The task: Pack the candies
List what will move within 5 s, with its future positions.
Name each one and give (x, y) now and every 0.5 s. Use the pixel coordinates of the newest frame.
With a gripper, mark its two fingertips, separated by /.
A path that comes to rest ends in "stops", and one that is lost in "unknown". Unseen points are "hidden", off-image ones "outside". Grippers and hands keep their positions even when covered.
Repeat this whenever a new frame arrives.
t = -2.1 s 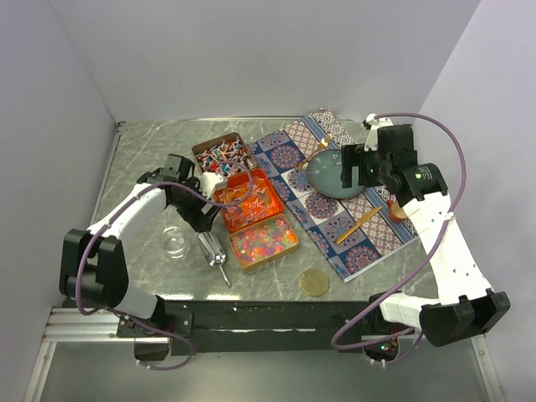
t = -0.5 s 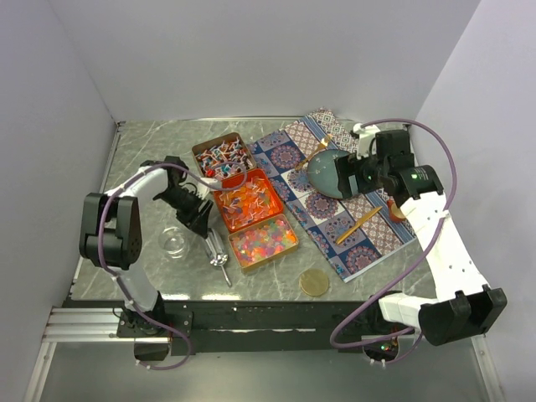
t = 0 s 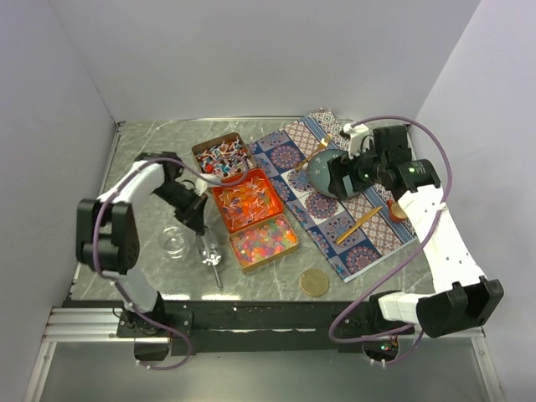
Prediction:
metal scoop: (209, 252) (225, 206) (229, 196) (229, 196) (229, 195) (229, 194) (236, 196) (280, 200) (281, 226) (265, 231) hidden
robot's left gripper: (204, 233)/(204, 233) (208, 195)/(208, 195) (210, 192)/(210, 192) (212, 192)/(212, 192) (212, 190)/(212, 190) (212, 189)/(212, 189) (203, 189)/(211, 179) (198, 201)/(198, 201) (212, 233)/(212, 233) (214, 242)/(214, 242) (214, 250)/(214, 250)
robot's right gripper: (329, 189)/(353, 175) (272, 198)/(284, 170) (254, 208)/(259, 181) (245, 209)/(247, 188) (249, 207)/(250, 193) (249, 203)/(250, 196) (256, 196)/(256, 195) (313, 189)/(312, 188) (309, 202)/(308, 200) (302, 203)/(301, 201) (297, 212)/(296, 211)

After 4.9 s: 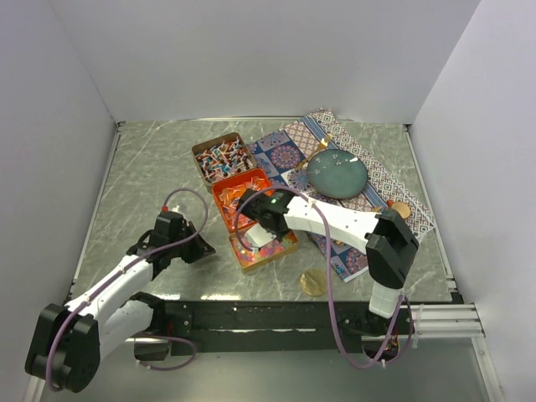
metal scoop: hidden hidden hidden hidden hidden hidden hidden (216, 199) (205, 212) (193, 223) (181, 233)
robot's left gripper: (214, 250)/(214, 250) (216, 245)/(216, 245) (219, 255)/(219, 255) (228, 256)/(228, 256) (228, 254)/(228, 254) (227, 247)/(228, 246) (223, 208)/(238, 205) (134, 167)/(155, 155) (112, 174)/(133, 157) (105, 172)/(126, 153) (107, 174)/(126, 155)
robot's right gripper: (298, 210)/(297, 209) (288, 218)/(287, 217) (289, 231)/(288, 229) (274, 242)/(273, 240) (274, 247)/(273, 246) (276, 251)/(275, 250) (272, 252)/(272, 250) (250, 199)/(250, 198) (229, 213)/(229, 211) (216, 213)/(216, 211) (213, 215)/(212, 213)

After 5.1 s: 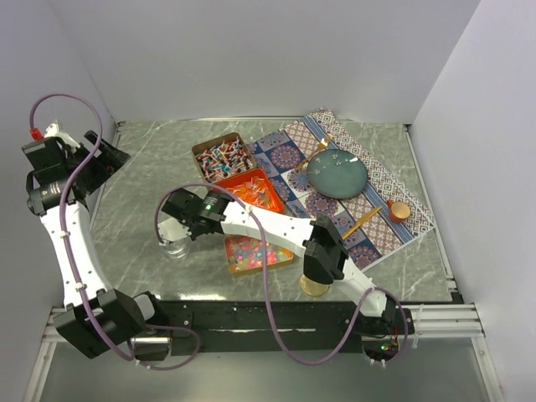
metal scoop: (178, 236) (177, 238) (176, 239) (176, 239) (189, 221) (236, 163) (251, 158) (256, 160) (260, 161) (254, 171) (251, 178)
small clear glass jar: (174, 243) (174, 243) (174, 243) (174, 243) (174, 243) (175, 243) (182, 248) (196, 257) (204, 259) stops
robot's left gripper: (107, 174)/(127, 155) (110, 176)/(129, 157) (111, 176)/(130, 157) (112, 175)/(130, 156) (119, 175)/(142, 171) (149, 217)/(165, 233) (164, 220)/(176, 235) (196, 238)/(203, 253) (198, 216)/(210, 239) (210, 170)/(228, 177) (189, 170)/(205, 165)
robot's right gripper: (212, 212)/(211, 210) (211, 209)/(210, 208) (210, 208)/(209, 207) (207, 206)/(206, 204) (222, 201)/(221, 200) (266, 175)/(266, 173) (278, 171)/(278, 169) (284, 171)/(285, 169) (292, 172)/(293, 170) (275, 179)/(275, 177) (290, 166)/(290, 164)

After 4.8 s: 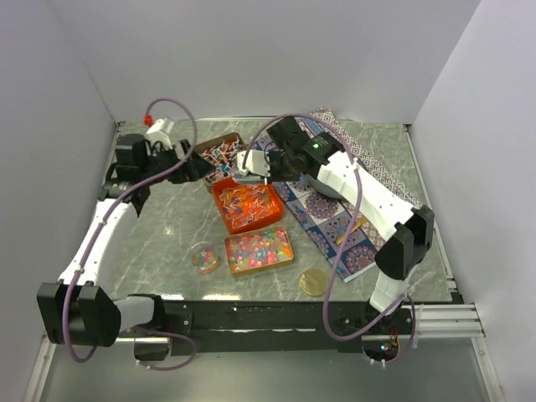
metal scoop: (250, 178) (254, 179) hidden hidden hidden hidden hidden hidden hidden (223, 225) (231, 216)
orange tray of lollipops: (247, 200) (247, 200) (247, 201) (248, 202) (248, 202) (248, 203) (247, 203) (245, 203) (237, 209) (235, 210) (239, 208)
robot's left gripper: (198, 169)/(215, 167) (185, 191)/(199, 182) (178, 196)/(192, 186) (175, 195)/(189, 184) (175, 194)/(189, 183) (181, 215)/(193, 203) (180, 211)/(193, 199) (181, 210)/(193, 198) (180, 212)/(193, 199) (189, 227)/(190, 226) (187, 218)/(189, 216)
robot's right gripper: (282, 173)/(282, 171) (288, 156)/(287, 155) (275, 158)/(274, 157) (268, 165)/(267, 164) (264, 179)/(262, 178) (272, 175)/(271, 174) (269, 177)/(267, 176) (261, 189)/(259, 188) (252, 204)/(251, 203) (249, 208)/(248, 207) (256, 205)/(255, 203)

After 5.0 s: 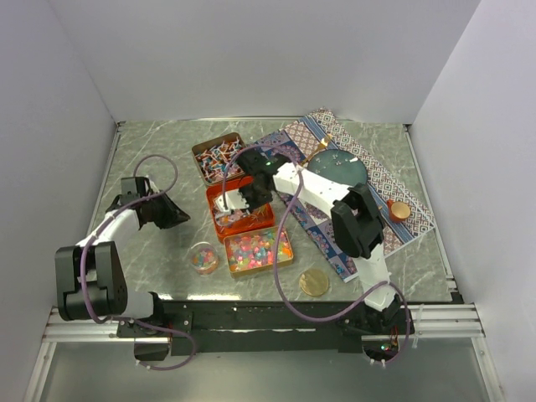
metal scoop: (231, 215) (237, 207) (212, 224) (205, 249) (206, 257) (204, 260) (212, 206) (207, 189) (213, 177) (222, 174) (226, 175)
robot's left gripper: (187, 218)/(188, 216) (176, 209)/(189, 198) (168, 197)/(183, 185) (164, 195)/(179, 182) (158, 188)/(172, 175) (157, 186)/(172, 172) (177, 190)/(188, 181) (199, 187)/(207, 178) (213, 178)/(213, 178) stops
robot's right gripper: (256, 204)/(255, 202) (264, 198)/(263, 196) (242, 202)/(241, 200) (236, 215)/(234, 214) (234, 215)/(233, 213) (233, 211)/(231, 210) (248, 183)/(247, 181) (242, 177)/(241, 175) (242, 178)/(242, 176) (245, 170)/(246, 160) (247, 183)/(248, 174)

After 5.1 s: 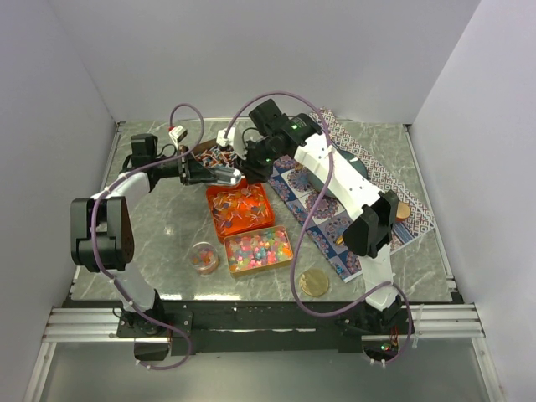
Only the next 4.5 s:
robot's right gripper: (248, 183)/(249, 176) (251, 183)/(251, 176) (251, 188)/(252, 181) (248, 188)/(250, 179) (246, 190)/(247, 181) (245, 196)/(247, 187) (246, 194)/(247, 189) (246, 194)/(247, 190) (247, 198)/(247, 192) (246, 188)/(247, 186)

